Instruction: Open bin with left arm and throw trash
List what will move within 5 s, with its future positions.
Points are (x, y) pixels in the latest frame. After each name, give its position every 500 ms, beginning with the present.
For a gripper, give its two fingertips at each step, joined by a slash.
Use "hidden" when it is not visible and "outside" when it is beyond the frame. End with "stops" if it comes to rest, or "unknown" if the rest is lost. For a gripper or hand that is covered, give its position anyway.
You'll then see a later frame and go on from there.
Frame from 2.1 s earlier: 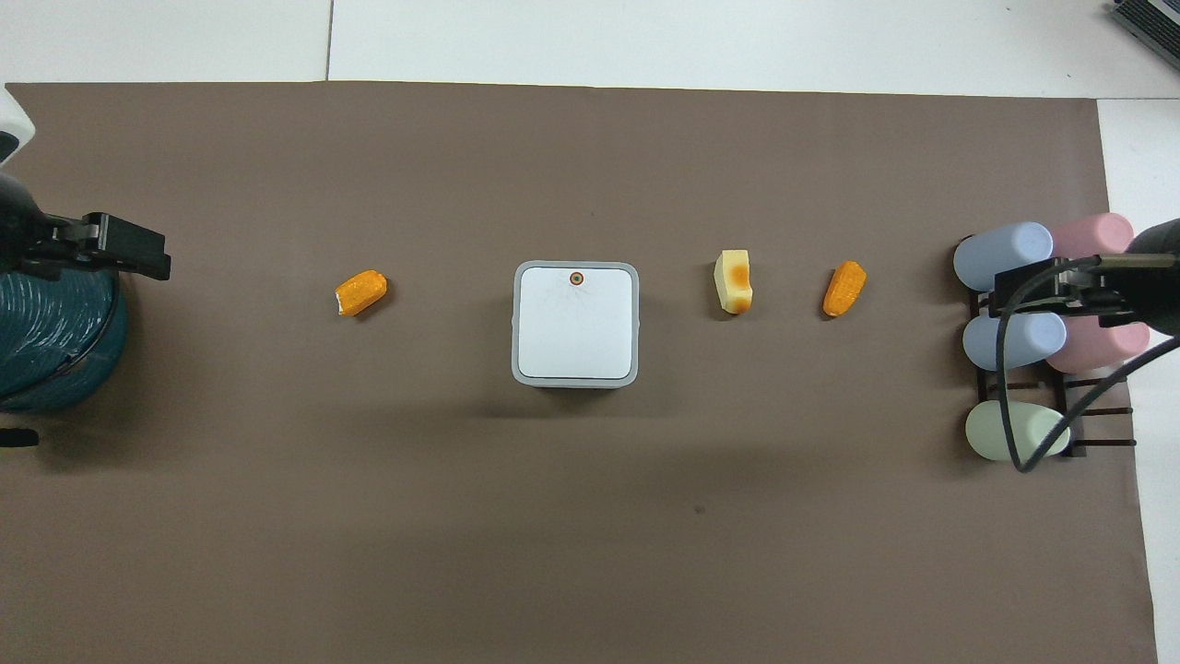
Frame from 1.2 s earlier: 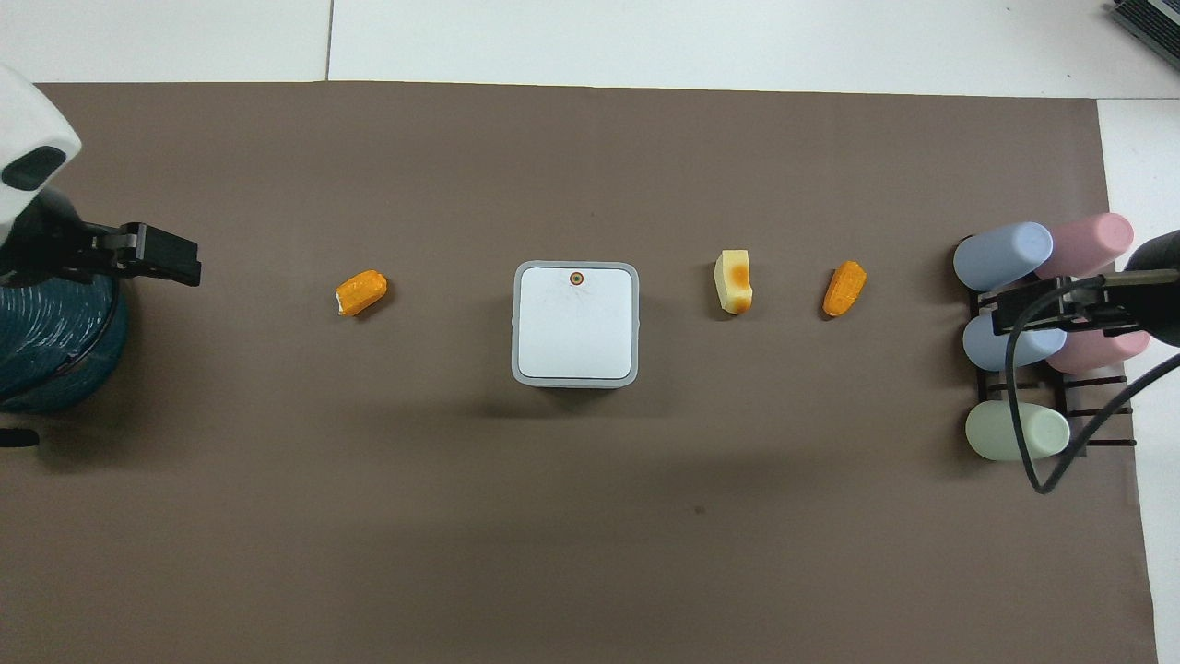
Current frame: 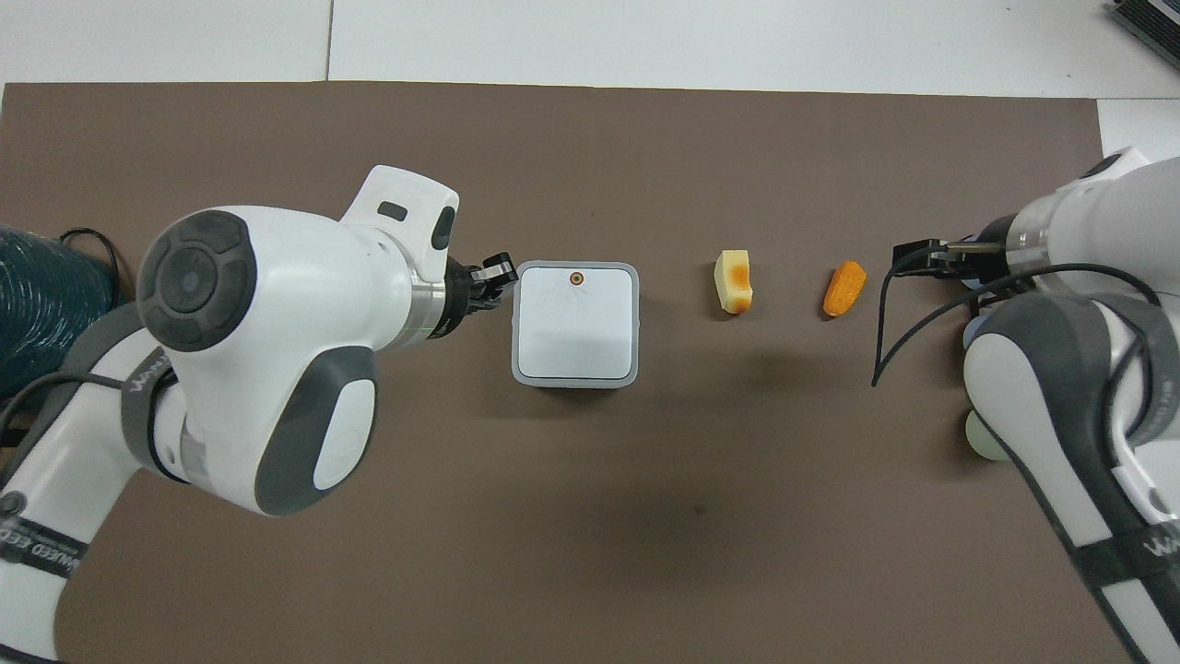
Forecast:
orange food piece: (844, 288) (844, 288) (844, 288) (844, 279) (845, 265) (850, 263) (804, 281) (695, 296) (622, 292) (591, 340) (577, 369)
robot's left gripper: (487, 293)/(487, 294) (530, 276)/(530, 277) (538, 263)/(538, 263) (566, 269)/(566, 269) (587, 290)/(586, 290) (587, 292)/(586, 292) (471, 245)/(471, 246) (376, 226)/(369, 229) (349, 216)/(291, 232) (355, 260)/(296, 267) (376, 278)/(313, 284)
robot's right gripper: (985, 273)/(905, 267) (923, 264)/(855, 258) (891, 278)/(830, 272) (847, 287)/(822, 284) (861, 267)/(835, 263) (871, 265)/(843, 262) (821, 282)/(791, 281) (686, 307)/(657, 305) (637, 292)/(608, 289) (633, 308)/(575, 302) (699, 281)/(629, 270)

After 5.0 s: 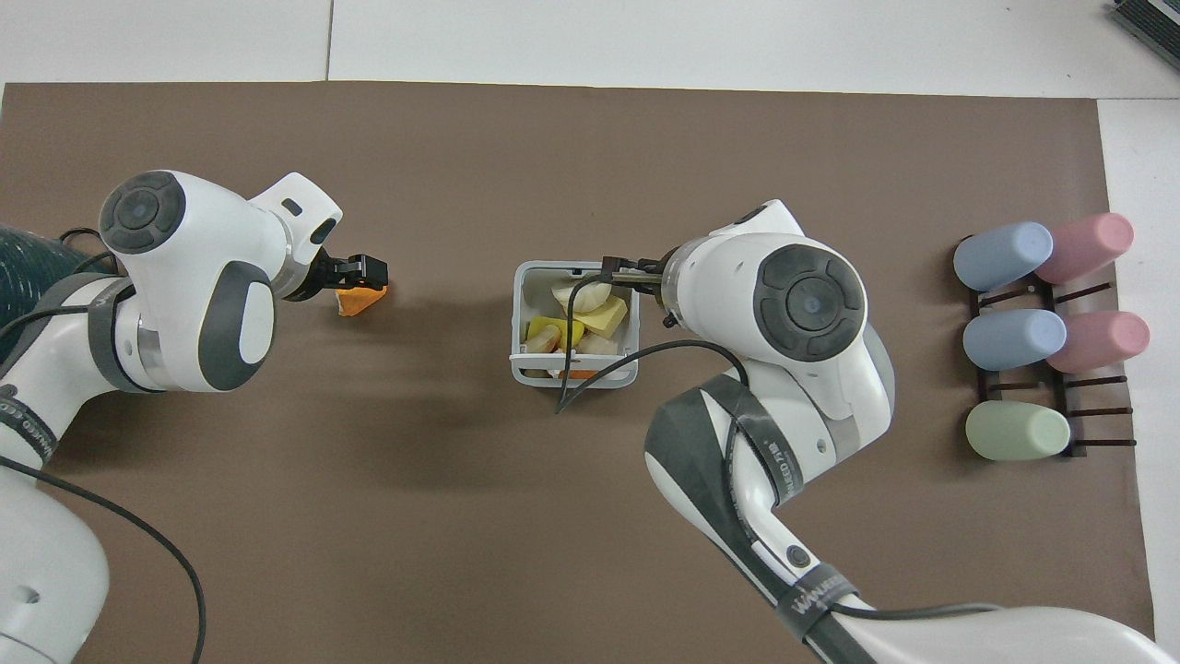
orange food piece with white end: (361, 291) (361, 291) (367, 293) (365, 292) (365, 284) (380, 272) (444, 278) (560, 311) (559, 310) hidden (543, 304)
pale yellow bread piece: hidden (734, 280) (734, 280) (734, 280) (734, 273) (730, 260) (736, 257) (775, 266) (776, 270) (774, 271) (726, 277)
robot's left gripper: (375, 278)/(312, 284) (386, 277)/(324, 288) (396, 278)/(340, 293) (389, 280)/(346, 291) (388, 278)/(345, 289) (440, 253)/(392, 271) (567, 286)/(517, 306) (599, 287)/(530, 313) (605, 292)/(534, 318) (585, 280)/(515, 309) (353, 251)/(269, 273)
robot's right gripper: (697, 282)/(628, 271) (770, 250)/(703, 248) (792, 253)/(731, 253) (769, 267)/(721, 270) (741, 268)/(736, 269) (730, 243)/(726, 244) (752, 241)/(748, 241) (778, 256)/(773, 256) (778, 259)/(773, 259) (778, 259)/(773, 259) (724, 262)/(719, 263)

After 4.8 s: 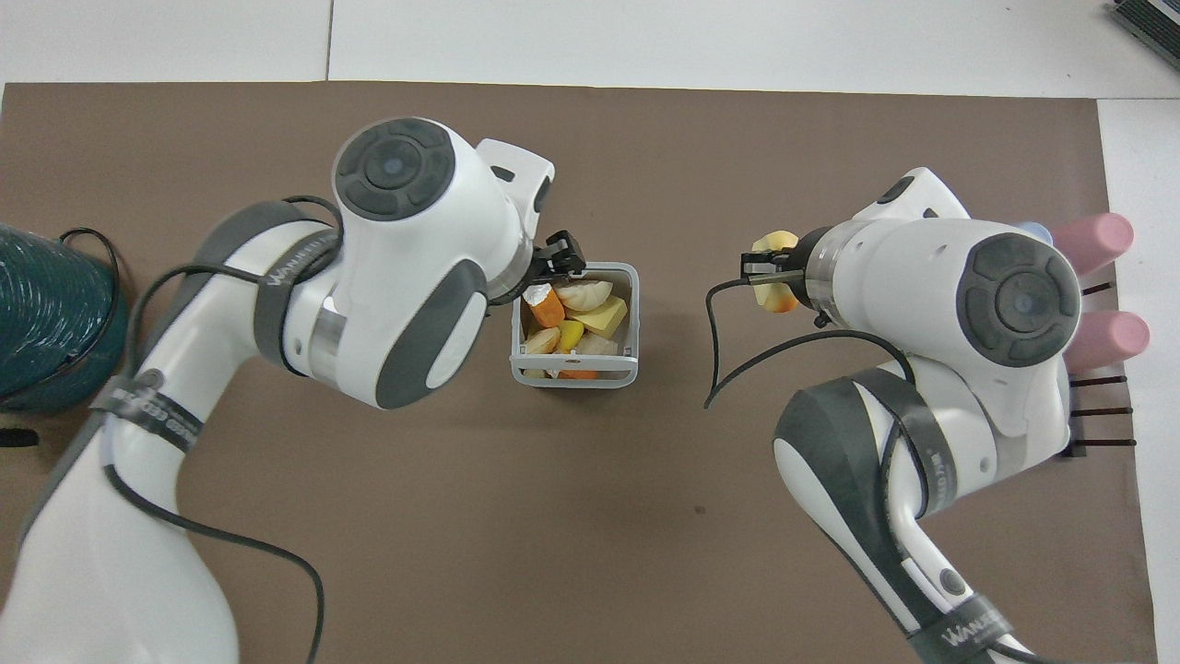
pale yellow bread piece: (774, 271) (666, 284) (605, 306) (608, 307) (599, 308) (591, 314) (596, 329) stops
robot's left gripper: (467, 269)/(390, 294) (222, 257)/(133, 271) (158, 264)/(61, 267) (178, 253)/(84, 255) stops
robot's right gripper: (767, 261)/(762, 261) (654, 275)/(649, 275) (610, 301)/(587, 302) (642, 297)/(569, 301) (628, 303)/(553, 309) (620, 299)/(545, 305) (661, 274)/(586, 272) (793, 253)/(710, 242) (982, 259)/(889, 243) (1118, 274)/(1016, 255) (1130, 300)/(1028, 282)

